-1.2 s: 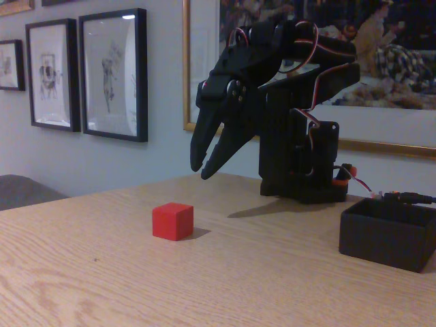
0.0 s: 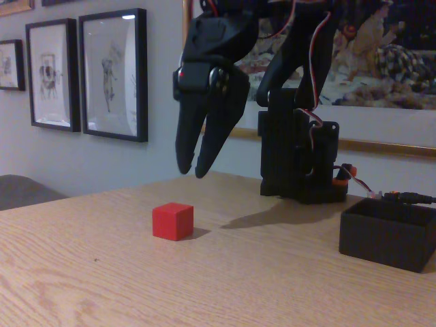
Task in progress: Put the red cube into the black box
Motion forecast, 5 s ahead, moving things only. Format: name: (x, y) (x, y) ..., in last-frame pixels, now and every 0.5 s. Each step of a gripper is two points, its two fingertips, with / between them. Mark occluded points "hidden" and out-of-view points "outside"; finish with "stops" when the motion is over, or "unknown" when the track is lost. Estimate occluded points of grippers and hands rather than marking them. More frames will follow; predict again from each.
red cube: (173, 221) (173, 222) (172, 222) (173, 221) (197, 187) (282, 144) (377, 159) (398, 197) (390, 232) stops
black robot gripper: (184, 172)/(200, 177) (174, 192)/(195, 193) (163, 211)/(191, 208) (160, 228)/(188, 221) (189, 202)/(205, 194) (284, 157)/(281, 153) (391, 175)/(369, 169) (414, 188)/(386, 183) (330, 174)/(316, 176) (202, 160)/(211, 166) (193, 169)/(198, 175)

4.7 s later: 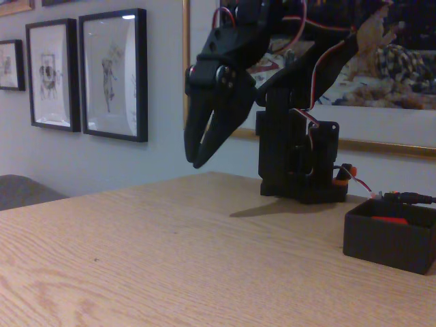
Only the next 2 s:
black robot gripper: (191, 161)/(196, 168) (194, 174)/(200, 180) (196, 174)/(201, 181) (194, 173)/(200, 179) (193, 171)/(199, 177)

